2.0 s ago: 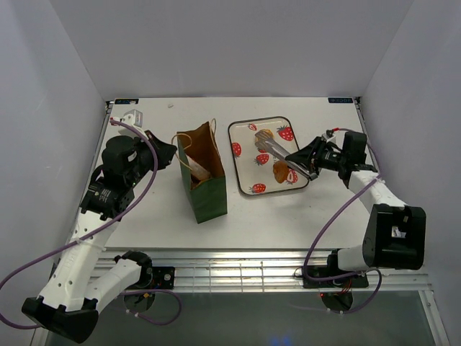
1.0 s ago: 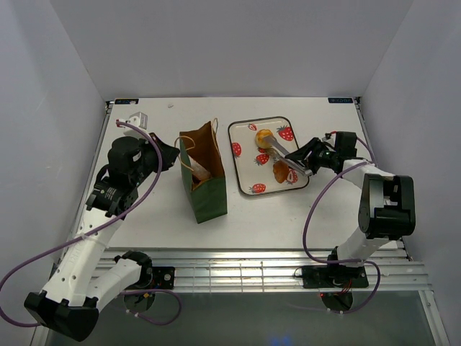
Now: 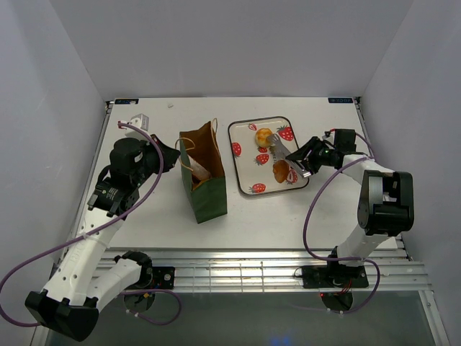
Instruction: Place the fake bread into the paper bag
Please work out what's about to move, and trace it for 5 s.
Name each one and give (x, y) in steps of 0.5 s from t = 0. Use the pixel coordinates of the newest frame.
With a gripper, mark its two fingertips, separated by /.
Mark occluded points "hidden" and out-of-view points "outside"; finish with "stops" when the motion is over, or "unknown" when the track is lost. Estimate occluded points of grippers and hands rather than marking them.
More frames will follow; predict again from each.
round golden bun: (264, 137) (264, 137) (264, 137) (263, 135) (263, 132) (259, 112) (218, 119) (205, 144) (199, 152) (196, 158) (202, 171)
metal tongs: (289, 156) (287, 155) (286, 156) (284, 154) (282, 151) (285, 143) (265, 158) (257, 177) (250, 180) (248, 180) (253, 175)
robot's right gripper: (287, 158)/(291, 166) (285, 156)/(289, 164) (283, 158)/(287, 167) (281, 155)/(283, 161) (280, 154)/(282, 159) (284, 147)/(285, 151) (265, 163)/(265, 164) (260, 188)/(261, 188) (253, 188)/(254, 190) (252, 186)/(254, 189) (255, 185)/(258, 188)

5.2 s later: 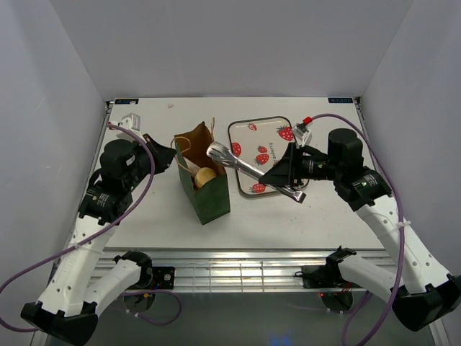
brown croissant: hidden (281, 172) (281, 172) (281, 172) (281, 172) (278, 174) (275, 175) (273, 177) (273, 175) (273, 173) (248, 136)
metal tongs: (255, 172) (283, 134) (293, 147) (302, 165) (307, 180) (301, 186) (295, 192) (292, 197) (292, 194) (292, 188) (277, 158)
robot's left gripper: (174, 150)/(174, 150) (174, 150)/(174, 150) (177, 153)/(177, 153) (180, 157)/(180, 157) stops
robot's right gripper: (259, 180)/(262, 182) (285, 141)/(287, 144) (297, 160)/(301, 167) (307, 178)/(314, 184) (304, 183)/(310, 189) (294, 182)/(298, 188) (291, 190)/(295, 196) (288, 198)/(292, 207) (290, 193)/(293, 202) (291, 190)/(292, 195) (294, 174)/(296, 178)

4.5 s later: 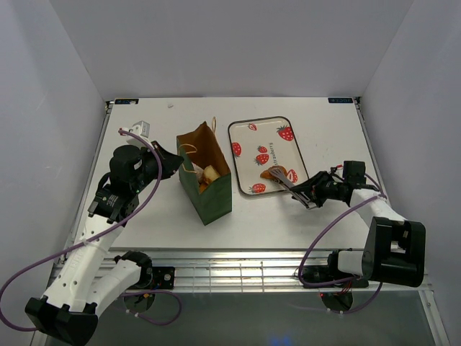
brown croissant: (274, 174) (248, 136) (223, 99) (209, 138) (208, 157) (208, 159) (208, 159) (205, 161) (202, 176) (200, 181) (201, 181)
metal tongs: (292, 189) (277, 158) (262, 127) (253, 161) (249, 176) (247, 174) (245, 170) (241, 165) (234, 157) (239, 143) (288, 145)
robot's right gripper: (291, 189)/(292, 195) (294, 174)/(296, 178) (265, 133)/(267, 134) (255, 173)/(256, 173) (250, 184)/(253, 185) (250, 182)/(253, 182) (247, 178)/(252, 178) (243, 172)/(248, 172) (235, 164)/(242, 163) (240, 152)/(247, 149) (307, 90)/(320, 90)

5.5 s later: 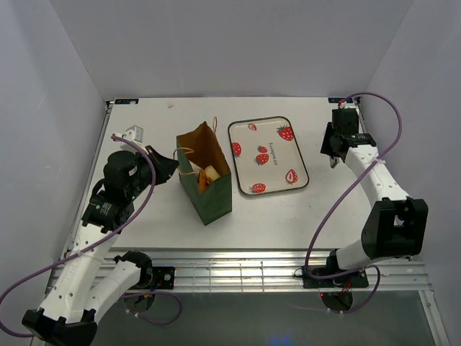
green paper bag: (205, 173) (205, 173) (205, 173) (205, 173) (205, 173) (205, 173) (201, 168) (191, 155) (192, 151) stops
round golden bun: (211, 174) (211, 174) (211, 174) (211, 174) (211, 174) (211, 174) (207, 168) (198, 154) (202, 151) stops
brown croissant: (202, 180) (202, 180) (202, 180) (202, 180) (202, 180) (202, 180) (198, 172) (186, 154) (190, 150) stops
pale oblong bread: (196, 170) (196, 170) (196, 170) (196, 170) (196, 170) (196, 170) (192, 162) (184, 144) (190, 139) stops
metal tongs: (336, 150) (332, 157) (330, 168) stops
robot's left gripper: (177, 162)/(177, 162) (180, 165)/(180, 165) (180, 166)/(180, 166) (180, 166)/(180, 166) (179, 167)/(179, 167) (178, 163)/(178, 163) (177, 154)/(177, 154) (171, 119)/(171, 119) (170, 114)/(170, 114) (155, 122)/(177, 114) (140, 133)/(162, 125)
robot's right gripper: (327, 150)/(337, 152) (325, 162)/(335, 165) (321, 169)/(335, 172) (318, 161)/(339, 165) (262, 127)/(277, 125) (215, 137)/(221, 135) (192, 129)/(195, 126) (192, 112)/(192, 112) (203, 101)/(205, 100) (210, 108)/(220, 107) (234, 130)/(248, 125)

